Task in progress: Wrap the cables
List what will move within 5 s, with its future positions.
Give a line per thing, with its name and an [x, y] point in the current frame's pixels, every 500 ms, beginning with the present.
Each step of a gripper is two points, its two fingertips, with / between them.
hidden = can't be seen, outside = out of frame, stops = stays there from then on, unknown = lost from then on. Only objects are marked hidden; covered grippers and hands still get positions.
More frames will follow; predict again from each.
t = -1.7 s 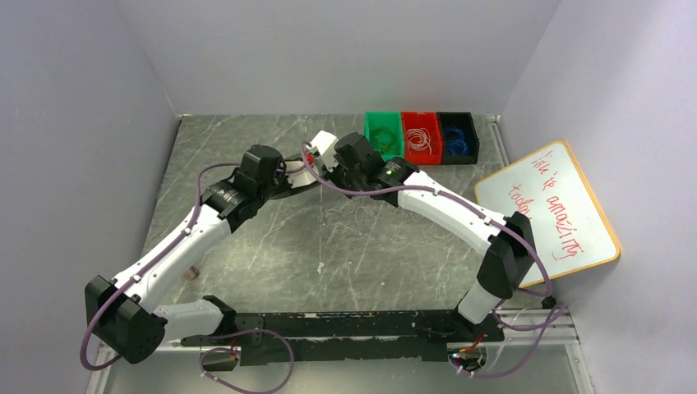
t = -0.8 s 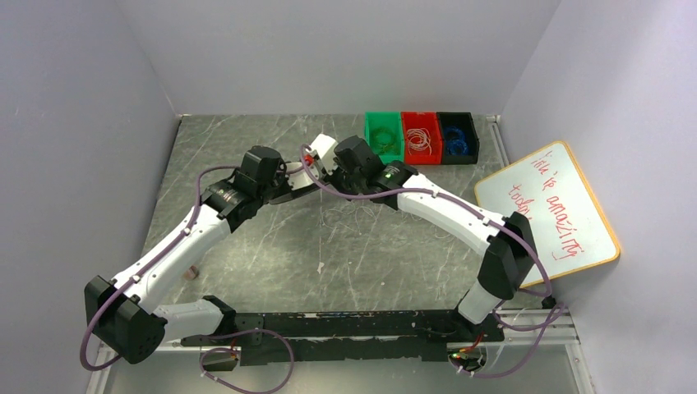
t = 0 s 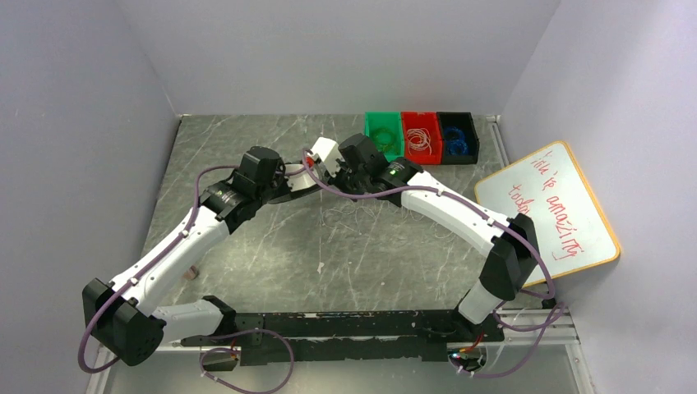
thin white cable: [368, 211] [368, 211] [368, 211] [372, 212] [379, 213] stops
robot's right gripper: [342, 188]/[342, 188] [343, 189]/[343, 189] [346, 190]/[346, 190] [353, 194]/[353, 194] [359, 198]/[359, 198] [365, 175]/[365, 175] [357, 185]/[357, 185] [353, 191]/[353, 191] [353, 188]/[353, 188] [349, 183]/[349, 183] [351, 194]/[351, 194]

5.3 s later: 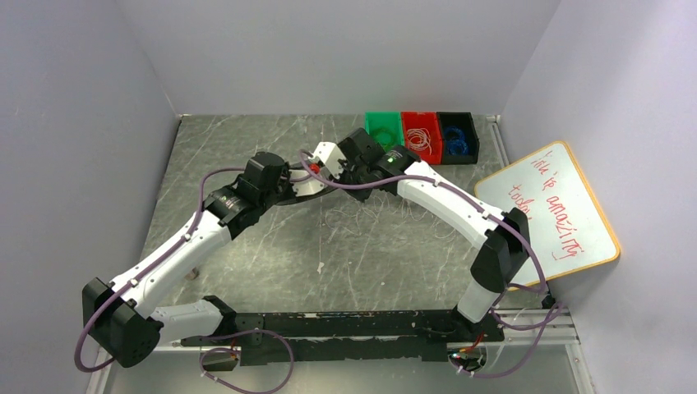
black cable spool: [305, 182] [306, 183] [307, 184] [309, 186] [311, 186] [311, 188] [307, 188] [302, 190] [298, 192] [293, 194] [292, 194]
robot's left gripper: [278, 177]/[278, 177] [280, 178]/[280, 178] [280, 179]/[280, 179] [282, 182]/[282, 182] [285, 181]/[285, 182] [281, 184]/[281, 184] [277, 187]/[277, 187] [267, 199]/[267, 199] [272, 186]/[274, 195] [267, 168]/[272, 186] [264, 156]/[271, 181]
robot's right gripper: [352, 194]/[352, 194] [353, 197]/[353, 197] [354, 200]/[354, 200] [355, 203]/[355, 203] [357, 204]/[358, 201] [364, 197]/[364, 196] [380, 209]/[382, 202] [394, 230]/[395, 222] [399, 237]/[400, 228] [414, 251]/[417, 240] [421, 263]/[424, 253]

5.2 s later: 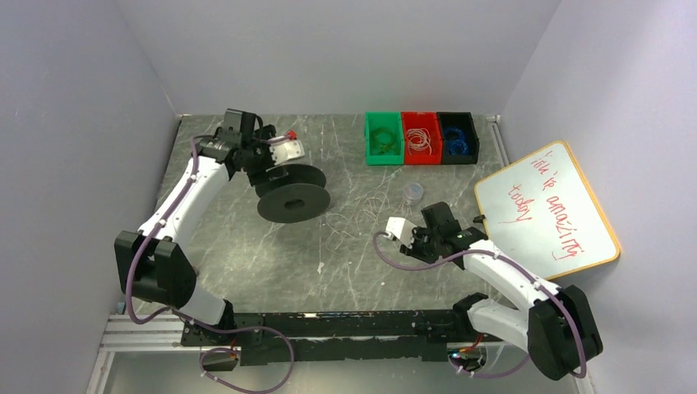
robot's left gripper: [260, 150]/[269, 176] [260, 141]/[272, 171] [314, 152]/[324, 185] [339, 162]/[350, 180] [350, 178]/[359, 178] [355, 181]/[362, 177] [358, 179]/[362, 176] [361, 179]/[362, 179] [356, 180]/[356, 180] [363, 203]/[363, 203] [359, 215]/[359, 215]
robot's right gripper: [416, 255]/[418, 247] [413, 252]/[413, 252] [387, 192]/[387, 192] [371, 175]/[371, 175] [366, 176]/[366, 176] [366, 175]/[366, 175] [360, 185]/[360, 185] [360, 186]/[360, 186] [368, 190]/[372, 181] [379, 191]/[383, 174] [363, 216]/[363, 200]

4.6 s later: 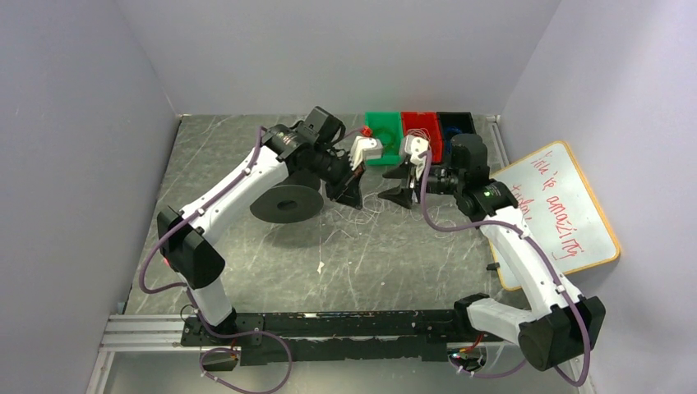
robot's left gripper: [361, 207]/[361, 207] [359, 215]/[359, 215] [349, 189]/[355, 209] [336, 176]/[342, 183] [350, 186]/[351, 188] [353, 189]/[353, 189] [351, 183]/[351, 183] [344, 181]/[344, 181] [316, 156]/[337, 178] [280, 167]/[298, 193] [277, 182]/[290, 208]
robot's right gripper: [377, 194]/[381, 177] [362, 214]/[362, 203] [366, 202]/[366, 202] [372, 176]/[372, 176] [369, 175]/[369, 175] [369, 176]/[369, 176] [365, 183]/[365, 183] [363, 184]/[363, 184] [369, 175]/[369, 175] [369, 163]/[369, 163] [346, 172]/[346, 172]

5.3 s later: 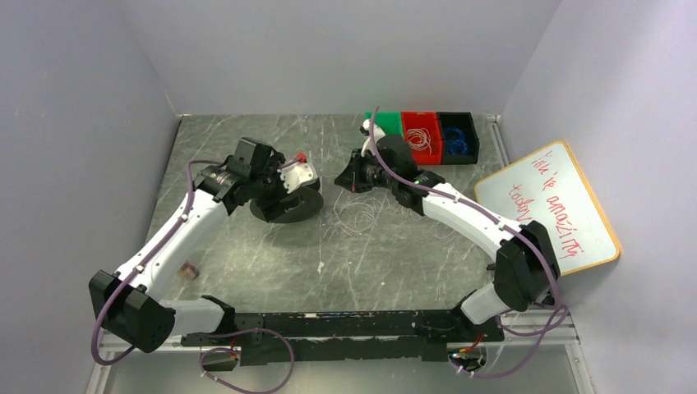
robot's left gripper: [274, 184]/[286, 211] [269, 181]/[284, 209] [270, 179]/[285, 207] [269, 170]/[285, 198] [269, 167]/[284, 196] [286, 163]/[296, 193] [294, 173]/[300, 203] [296, 176]/[301, 203] [286, 169]/[294, 200] [259, 177]/[273, 207] [246, 170]/[264, 196]
robot's right gripper: [336, 181]/[336, 181] [325, 183]/[325, 183] [322, 188]/[322, 188] [320, 191]/[320, 191] [322, 198]/[322, 198] [320, 200]/[320, 200] [320, 197]/[320, 197] [320, 196]/[320, 196] [316, 196]/[316, 196] [316, 197]/[316, 197] [314, 201]/[314, 201]

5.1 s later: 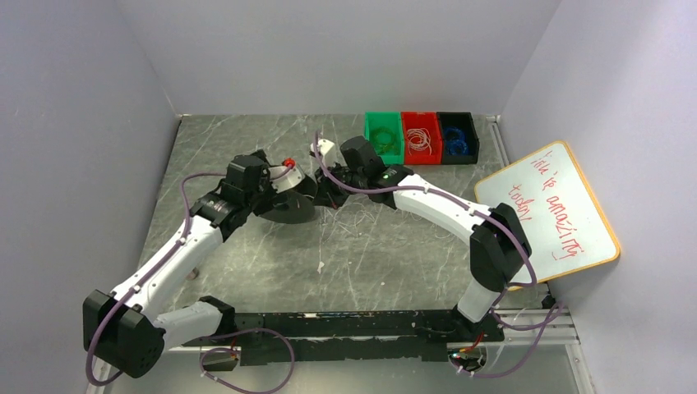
thin white cable: [350, 219] [348, 219] [346, 220] [345, 221] [343, 221] [342, 222] [340, 222] [338, 223] stops
robot's left gripper: [246, 167]/[264, 194] [241, 163]/[261, 188] [246, 172]/[266, 197] [246, 174]/[267, 198] [242, 176]/[264, 200] [264, 195]/[281, 212] [278, 208]/[286, 217] [283, 213]/[287, 217] [286, 215]/[286, 215] [283, 217]/[283, 217] [280, 219]/[280, 219]
robot's right gripper: [313, 203]/[313, 203] [309, 211]/[309, 211] [307, 214]/[307, 214] [302, 214]/[302, 214] [299, 215]/[299, 215] [297, 219]/[297, 219] [298, 219]/[298, 219] [297, 221]/[297, 221] [297, 221]/[297, 221] [303, 218]/[306, 209] [306, 197]/[313, 184]

